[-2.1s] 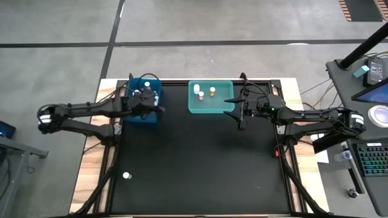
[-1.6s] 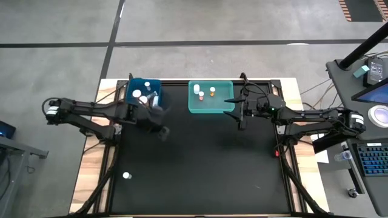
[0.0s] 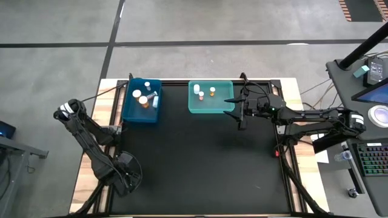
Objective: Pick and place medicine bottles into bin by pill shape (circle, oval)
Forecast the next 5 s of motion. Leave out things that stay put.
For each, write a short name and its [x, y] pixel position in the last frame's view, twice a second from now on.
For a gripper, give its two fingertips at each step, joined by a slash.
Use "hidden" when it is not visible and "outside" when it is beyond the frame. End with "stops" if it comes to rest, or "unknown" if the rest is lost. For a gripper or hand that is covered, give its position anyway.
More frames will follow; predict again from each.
small white-capped bottle with teal label: hidden hidden hidden hidden hidden [178, 140] [190, 135] [196, 133] stops
left gripper: [135, 173]/[121, 179] [133, 173]/[122, 179] [130, 174]/[124, 177] [138, 172]/[132, 176] [155, 155]/[151, 160] [178, 137]/[176, 142] [189, 131]/[188, 137] [194, 129]/[193, 135] [196, 129]/[195, 135] [196, 127]/[195, 137] [193, 125]/[192, 138]
right gripper: [224, 101]/[223, 111] [224, 101]/[223, 111] [224, 101]/[223, 111] [224, 101]/[223, 111] [224, 101]/[223, 111] [222, 99]/[222, 110] [216, 117]/[218, 129] [210, 125]/[212, 137] [202, 127]/[205, 138] [200, 129]/[202, 136] [201, 129]/[202, 134]

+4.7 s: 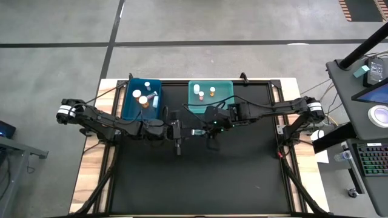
small white-capped bottle with teal label: [199, 132] [199, 131] [205, 116] [216, 95] [224, 90] hidden hidden [222, 94] stops
left gripper: [196, 126]/[195, 138] [192, 124]/[190, 139] [183, 122]/[182, 135] [179, 121]/[179, 133] [179, 121]/[180, 133] [179, 121]/[180, 133] [178, 121]/[178, 133] [169, 120]/[170, 132] [161, 118]/[161, 131] [154, 116]/[153, 128] [146, 114]/[145, 126]
right gripper: [201, 130]/[202, 135] [201, 128]/[202, 134] [206, 113]/[207, 118] [217, 93]/[217, 98] [226, 89]/[222, 94] [226, 90]/[221, 95] [224, 93]/[220, 98] [219, 101]/[216, 109] [221, 106]/[219, 114] [229, 109]/[228, 116] [237, 112]/[236, 118]

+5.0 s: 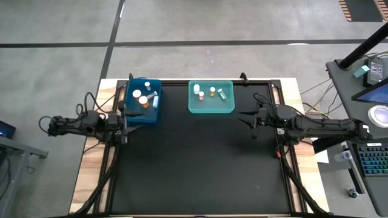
left gripper: [145, 114]/[145, 125] [145, 114]/[144, 125] [146, 115]/[145, 126] [150, 118]/[150, 128] [152, 121]/[153, 126] stops
right gripper: [238, 112]/[237, 118] [245, 112]/[244, 117] [247, 113]/[246, 118] [246, 117]/[245, 121] stops

